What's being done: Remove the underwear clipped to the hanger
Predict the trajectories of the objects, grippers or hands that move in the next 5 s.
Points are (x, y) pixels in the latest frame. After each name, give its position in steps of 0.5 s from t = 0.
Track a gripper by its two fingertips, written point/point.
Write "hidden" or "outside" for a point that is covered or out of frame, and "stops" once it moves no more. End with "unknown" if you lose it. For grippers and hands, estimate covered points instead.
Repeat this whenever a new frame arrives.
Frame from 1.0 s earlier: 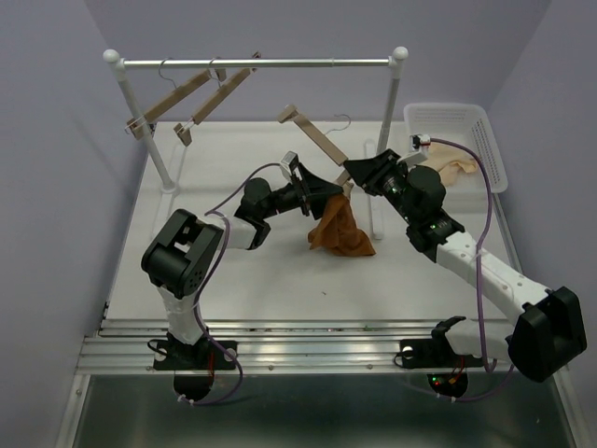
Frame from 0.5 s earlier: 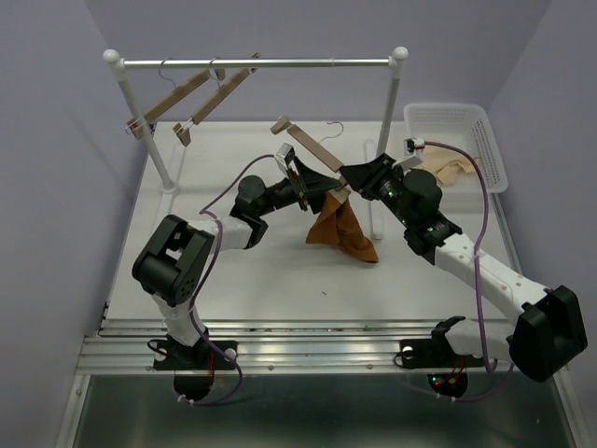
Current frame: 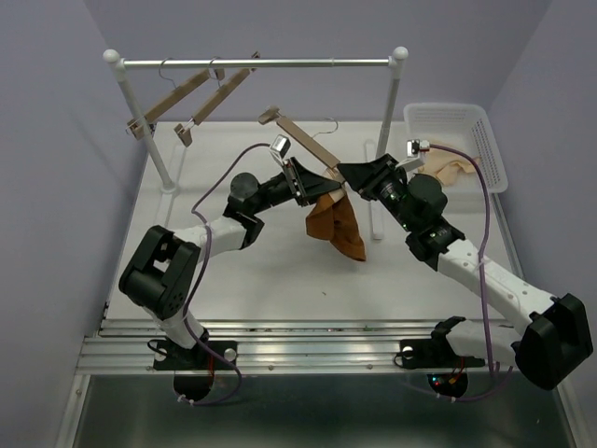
brown underwear: (336, 219) (328, 217) (307, 226) (302, 233) (300, 234) (298, 234) (299, 233) (296, 235) (287, 239) (279, 240) (274, 247)
wooden clip hanger: (307, 144) (297, 131) (273, 137) (264, 146) (263, 147) (259, 148) (255, 152) (252, 155) (252, 155) (264, 146) (285, 138)
robot's left gripper: (340, 185)/(340, 183) (331, 187)/(332, 187) (308, 195)/(309, 196) (300, 204)/(301, 206) (299, 206)/(300, 208) (296, 207)/(297, 209) (297, 207)/(298, 209) (297, 205)/(300, 209) (297, 211)/(297, 211) (287, 210)/(287, 210) (274, 215)/(274, 215)
robot's right gripper: (340, 164)/(345, 167) (334, 170)/(344, 172) (322, 198)/(327, 192) (314, 205)/(315, 193) (307, 197)/(306, 188) (306, 199)/(305, 194) (307, 199)/(304, 194) (306, 191)/(305, 187) (309, 178)/(309, 176) (316, 172)/(316, 171) (326, 170)/(328, 168)

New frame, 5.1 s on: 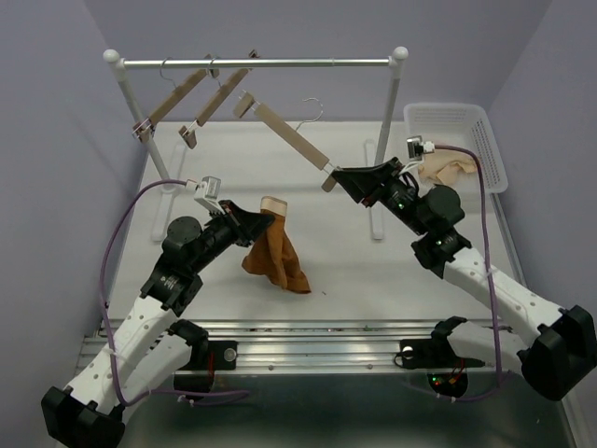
brown underwear: (274, 249) (266, 237) (266, 237) (268, 236) (270, 237) (274, 236) (283, 226) (339, 200) (404, 167) (436, 153) (440, 160)
wooden clip hanger: (290, 137) (327, 120) (324, 105) (328, 101) (337, 87) (333, 96) stops
robot's left gripper: (272, 215)/(272, 215) (267, 206)/(267, 206) (264, 204)/(264, 204) (267, 204)/(267, 204) (270, 207)/(270, 207) (273, 204)/(273, 204) (283, 194)/(283, 194) (295, 193)/(295, 193) (267, 182)/(290, 182) (249, 187)/(273, 185) (248, 190)/(272, 186)
robot's right gripper: (334, 169)/(338, 168) (355, 152)/(363, 150) (351, 136)/(360, 133) (355, 134)/(364, 130) (360, 115)/(370, 112) (339, 140)/(371, 130) (323, 216)/(334, 188) (284, 222)/(284, 221) (386, 162)/(387, 162) (464, 100)/(472, 103) (454, 145)/(483, 165)

